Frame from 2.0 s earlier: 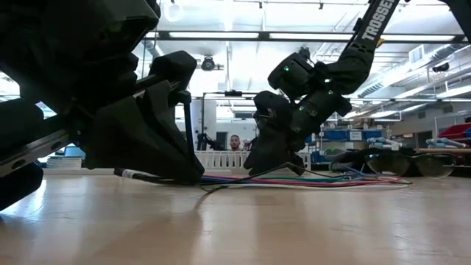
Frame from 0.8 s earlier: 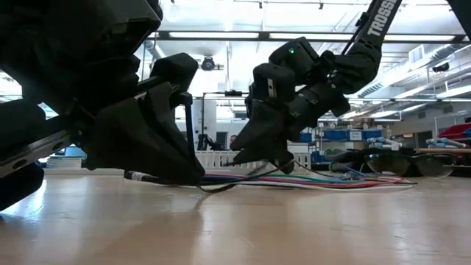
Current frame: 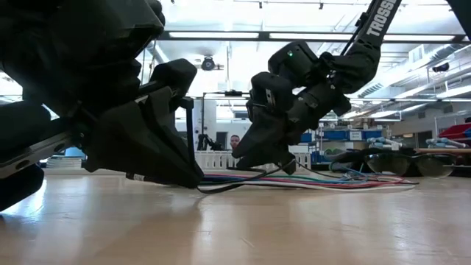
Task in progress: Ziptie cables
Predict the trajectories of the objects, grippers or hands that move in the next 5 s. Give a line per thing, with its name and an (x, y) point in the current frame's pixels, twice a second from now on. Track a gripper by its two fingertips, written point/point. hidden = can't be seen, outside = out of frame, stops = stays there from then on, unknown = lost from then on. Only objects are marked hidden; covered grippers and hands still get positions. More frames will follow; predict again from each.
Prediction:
black zip tie: (208, 172) (206, 174) (207, 175) (209, 173) (213, 170) (218, 168) (222, 166) (222, 166) (226, 160) (234, 151) (248, 144)
robot's left gripper: (190, 208)/(190, 208) (189, 213)/(189, 213) (192, 214)/(192, 214) (208, 193)/(208, 193) (217, 180)/(217, 180) (219, 198)/(219, 198) (222, 198)/(222, 198) (217, 205)/(217, 205) (226, 199)/(226, 199) (240, 181)/(240, 181) (257, 160)/(257, 160)
robot's right gripper: (232, 153)/(236, 163) (229, 150)/(232, 159) (227, 143)/(230, 154) (238, 142)/(242, 151) (235, 138)/(240, 148) (224, 120)/(228, 131) (226, 120)/(231, 133) (233, 125)/(238, 139) (232, 129)/(239, 145) (236, 146)/(250, 166) (241, 152)/(256, 172)

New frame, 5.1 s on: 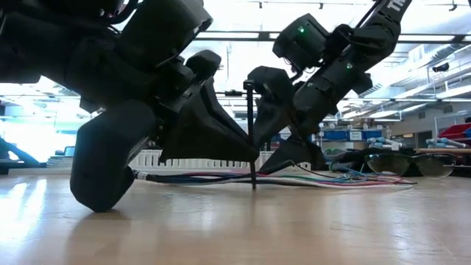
robot's left gripper: (258, 163)/(258, 163) (254, 165)/(254, 165) (258, 161)/(258, 161) (260, 168)/(260, 168) (258, 173)/(258, 173) (254, 179)/(254, 179) (251, 181)/(251, 181) (248, 184)/(248, 184) (249, 184)/(249, 184) (248, 188)/(248, 188) (247, 189)/(247, 189)
robot's right gripper: (242, 152)/(257, 172) (254, 167)/(272, 183) (251, 161)/(265, 168) (252, 164)/(263, 167) (256, 171)/(267, 175) (252, 182)/(263, 187) (260, 181)/(270, 185) (270, 177)/(278, 180) (272, 164)/(280, 167) (259, 170)/(270, 175) (255, 169)/(266, 176)

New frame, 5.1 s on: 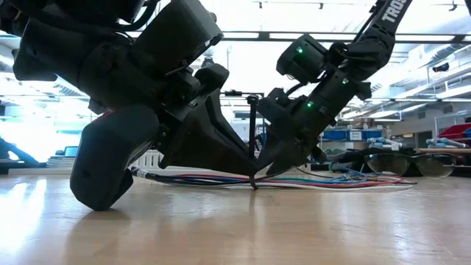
black zip tie: (252, 150) (252, 151) (250, 150) (249, 150) (249, 150) (254, 142) (262, 141) (271, 140) (279, 138) (281, 140) (282, 142)
robot's left gripper: (248, 189)/(248, 189) (247, 190)/(247, 190) (249, 184)/(249, 184) (252, 180)/(252, 180) (252, 179)/(252, 179) (261, 158)/(261, 158) (262, 165)/(262, 165) (278, 147)/(278, 147) (285, 140)/(285, 140) (287, 142)/(287, 142) (287, 152)/(287, 152)
robot's right gripper: (256, 171)/(267, 177) (248, 162)/(256, 170) (245, 158)/(252, 167) (263, 154)/(267, 160) (286, 106)/(283, 117) (285, 138)/(286, 147) (307, 114)/(299, 125) (304, 84)/(292, 92) (301, 80)/(290, 89) (296, 80)/(287, 89) (313, 77)/(299, 88)

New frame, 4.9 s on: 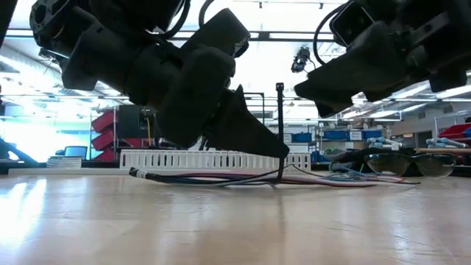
black zip tie: (281, 143) (284, 140) (289, 136) (297, 131) (298, 131) (299, 130) hidden hidden hidden hidden hidden
robot's left gripper: (287, 152)/(287, 152) (291, 146)/(291, 146) (296, 137)/(296, 137) (302, 123)/(302, 123) (302, 125)/(302, 125) (295, 138)/(299, 141) (283, 150)/(289, 156) (276, 119)/(279, 121) outside outside outside
robot's right gripper: (311, 78)/(297, 88) (306, 82)/(294, 91) (293, 72)/(282, 82) (290, 82)/(281, 90) (289, 96)/(288, 97) (288, 105)/(288, 105) (293, 33)/(293, 33) outside outside outside outside

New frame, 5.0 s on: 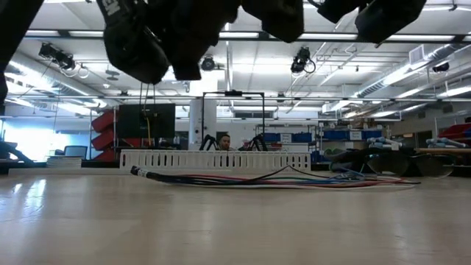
black zip tie: hidden hidden hidden (437, 21) (369, 18) (349, 22) (338, 28) (341, 24) (342, 26) (343, 28) (334, 34)

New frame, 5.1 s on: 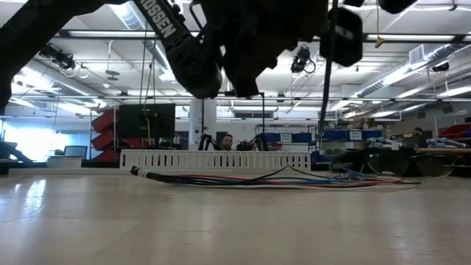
black zip tie: (332, 35) (302, 28) (306, 29) (277, 52) (278, 38) (279, 42) (280, 46) (286, 50) (286, 52) (288, 50) (292, 72)
robot's left gripper: outside outside (313, 28)/(313, 28) (282, 51)/(282, 51) (285, 32)/(285, 32) (286, 47)/(286, 47) (286, 48)/(286, 48) (292, 48)/(292, 48) (292, 52)/(292, 52) (290, 55)/(293, 50) (292, 33)/(296, 22)
robot's right gripper: outside outside outside outside (303, 9)/(296, 22) (291, 4)/(284, 16) (286, 5)/(280, 16) (285, 5)/(280, 15) (282, 15)/(282, 15) (283, 21)/(283, 21) (286, 42)/(286, 42)

